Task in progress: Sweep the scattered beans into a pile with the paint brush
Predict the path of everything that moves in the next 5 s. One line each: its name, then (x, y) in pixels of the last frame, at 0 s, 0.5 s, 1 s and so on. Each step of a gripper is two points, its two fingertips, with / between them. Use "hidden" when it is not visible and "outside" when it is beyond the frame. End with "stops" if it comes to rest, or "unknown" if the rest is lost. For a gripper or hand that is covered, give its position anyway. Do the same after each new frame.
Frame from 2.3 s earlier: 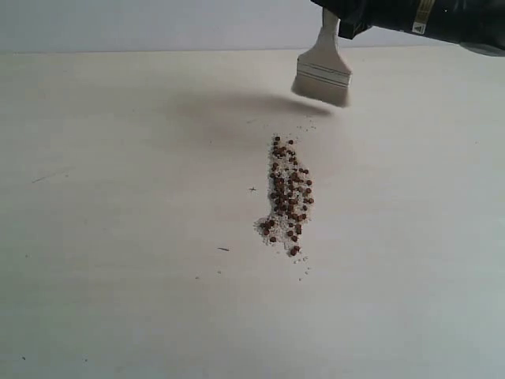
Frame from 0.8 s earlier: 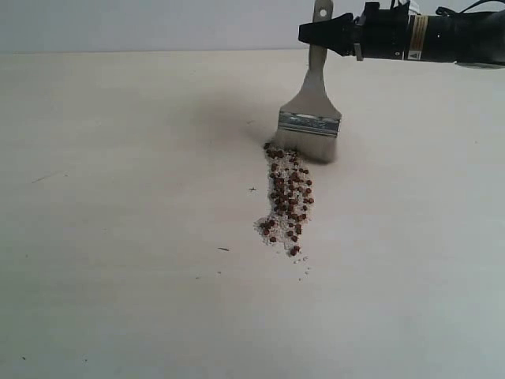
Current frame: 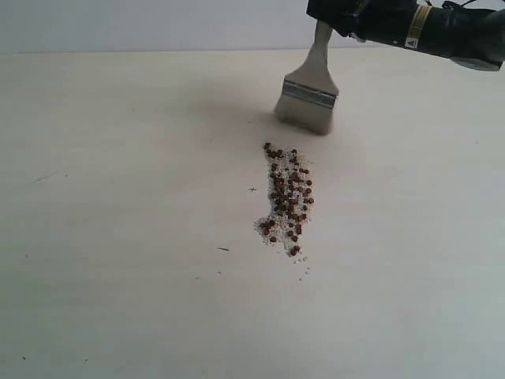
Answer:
wooden paint brush: (310, 84) (310, 107) (314, 88) (299, 86) (292, 100) (305, 88) (315, 93) (304, 153) (294, 207) (286, 207) (280, 176)
black robot gripper: (308, 9)/(311, 4) (297, 37)/(299, 31) (298, 16)/(301, 10) (275, 21)/(277, 15) (260, 38)/(262, 31) outside outside outside (259, 135)/(262, 124) (249, 144)/(252, 133) (246, 119)/(250, 108)

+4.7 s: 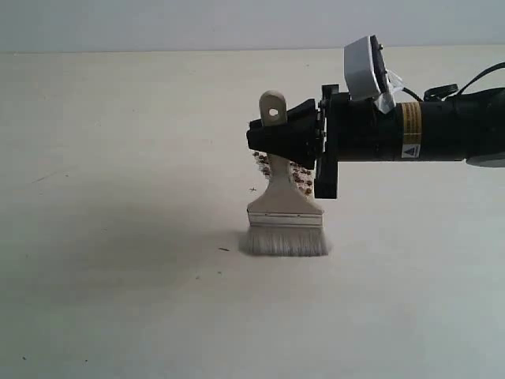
wooden paint brush: (284, 198) (278, 161) (281, 128) (285, 95) (282, 62) (280, 83) (282, 107) (287, 118) (286, 121) (282, 117) (278, 107)
brown beans and white grains: (286, 199) (284, 189) (284, 189) (284, 189) (284, 189) (284, 189) (284, 189) (284, 192) stops
black robot gripper: (248, 139)/(251, 128) (245, 105)/(249, 94) (252, 73)/(255, 62) (259, 41)/(262, 30) (260, 7)/(263, 1) (255, 37)/(257, 30) (255, 48)/(258, 43) (257, 57)/(259, 52) (253, 60)/(255, 55) (249, 55)/(251, 50) (249, 41)/(251, 36)

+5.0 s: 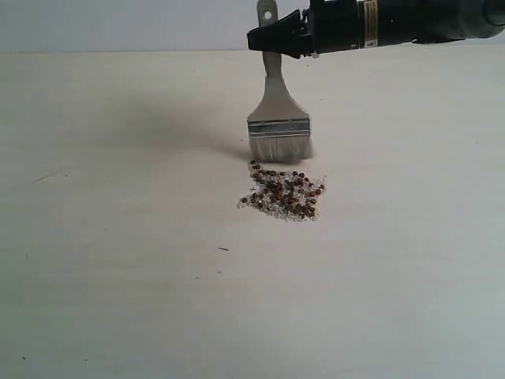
wooden paint brush: (278, 107) (285, 94) (291, 81) (340, 82) (407, 84) (489, 77) hidden (447, 179) (412, 184) (399, 186) (409, 184)
black robot gripper: (249, 41)/(251, 36) outside outside outside outside outside outside (396, 104)/(397, 50) (365, 114)/(372, 66) (352, 123)/(358, 85) (360, 121)/(363, 88)

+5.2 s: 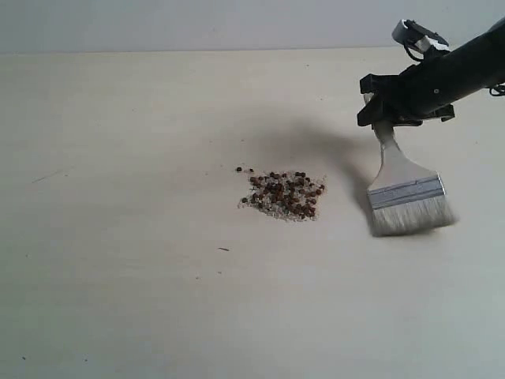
wooden paint brush: (403, 185) (398, 191) (398, 191) (368, 188) stops
black robot gripper: (360, 119)/(362, 84) (372, 115)/(370, 85) (442, 197)/(413, 171) (415, 182)/(398, 157) outside outside outside outside outside outside outside

